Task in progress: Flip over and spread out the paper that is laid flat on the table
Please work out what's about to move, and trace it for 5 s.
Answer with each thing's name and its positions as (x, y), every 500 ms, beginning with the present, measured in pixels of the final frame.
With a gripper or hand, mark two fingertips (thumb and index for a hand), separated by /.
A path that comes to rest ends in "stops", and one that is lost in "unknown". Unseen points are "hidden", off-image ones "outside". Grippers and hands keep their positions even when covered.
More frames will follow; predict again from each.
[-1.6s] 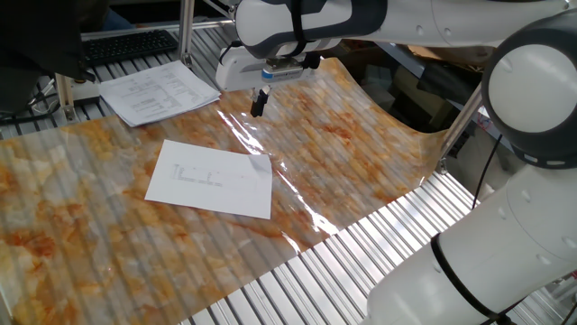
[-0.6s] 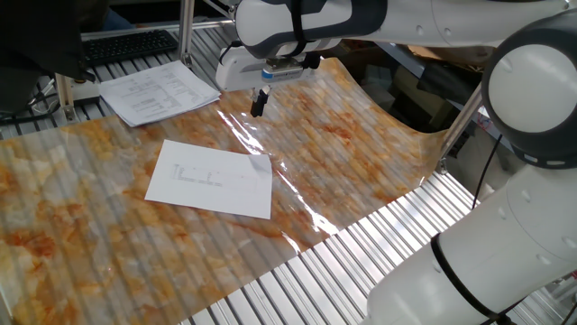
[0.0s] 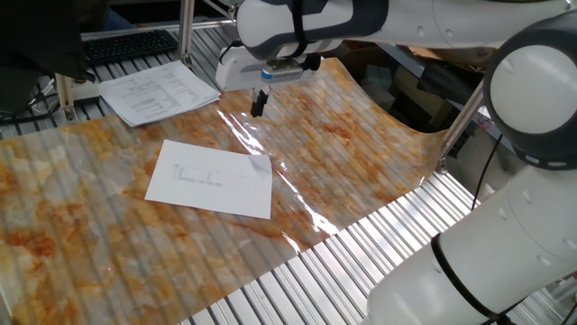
gripper: (256, 115)/(256, 115) (259, 114)/(259, 114) (259, 116)/(259, 116) (261, 119)/(261, 119) (260, 123)/(260, 123) (259, 126)/(259, 126) (260, 126)/(260, 126) (262, 127)/(262, 127) (261, 135)/(261, 135) (261, 142)/(261, 142) (261, 149)/(261, 149)

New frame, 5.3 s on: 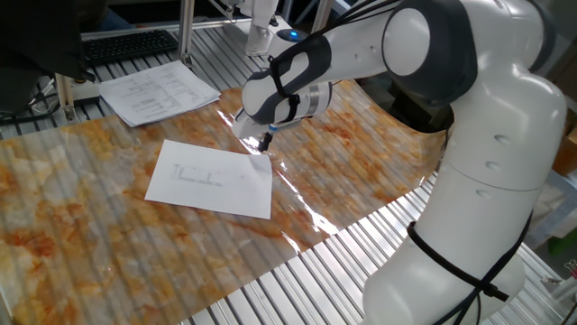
gripper: (262, 150)/(262, 150) (265, 153)/(265, 153) (265, 153)/(265, 153) (265, 153)/(265, 153) (274, 149)/(255, 157) (275, 153)/(251, 163) (274, 158)/(250, 167) stops

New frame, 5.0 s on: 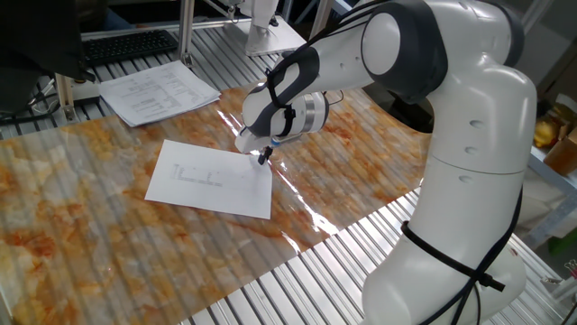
white printed paper sheet: (212, 178) (214, 176) (218, 172) (224, 164) (229, 153) (235, 142) (241, 130) (246, 120) (252, 111) (257, 105) (261, 102)
gripper: (272, 159)/(251, 167) (263, 158)/(263, 158) (267, 144)/(267, 144) (271, 133)/(271, 133) (271, 122)/(271, 122) (271, 116)/(271, 116) (272, 96)/(272, 96) (274, 79)/(274, 79) (277, 67)/(277, 67) (281, 59)/(281, 59) (281, 58)/(281, 58)

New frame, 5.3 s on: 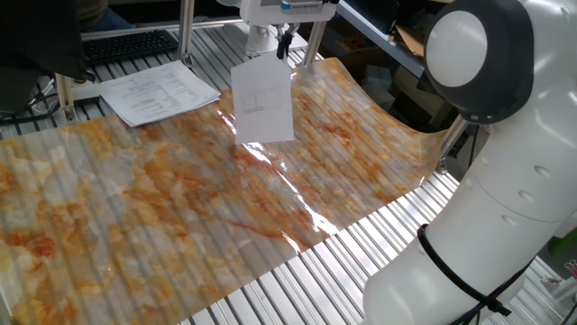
white printed paper sheet: (263, 100) (263, 101) (263, 101) (263, 101) (266, 101) (274, 100) (263, 102) (261, 107) (256, 111) (246, 115) (230, 126)
human hand: outside outside outside outside (184, 125)/(211, 131) (211, 136)/(240, 145) (196, 135)/(218, 143) (212, 138)/(240, 147) (146, 140)/(173, 146) (16, 140)/(34, 141) outside
gripper: (282, 58)/(282, 58) (282, 58)/(282, 58) (282, 57)/(282, 57) (282, 58)/(282, 58) (282, 58)/(282, 58) (282, 58)/(282, 58) (275, 66)/(275, 66) (272, 70)/(272, 70) (260, 76)/(260, 76) (250, 82)/(250, 82) (238, 94)/(238, 94)

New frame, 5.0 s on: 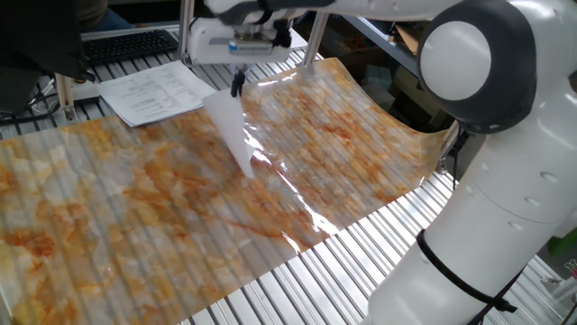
white printed paper sheet: (230, 126) (226, 135) (222, 146) (218, 157) (214, 166) (214, 166) (213, 167) (208, 170) (204, 173) stops
gripper: (237, 94)/(237, 94) (222, 113)/(222, 113) (213, 128)/(213, 128) (208, 141)/(208, 141) (208, 141)/(208, 141) (208, 141)/(208, 141) (221, 146)/(186, 148) (213, 150)/(175, 148) (214, 150)/(177, 147) (227, 134)/(190, 133) (247, 117)/(214, 120)

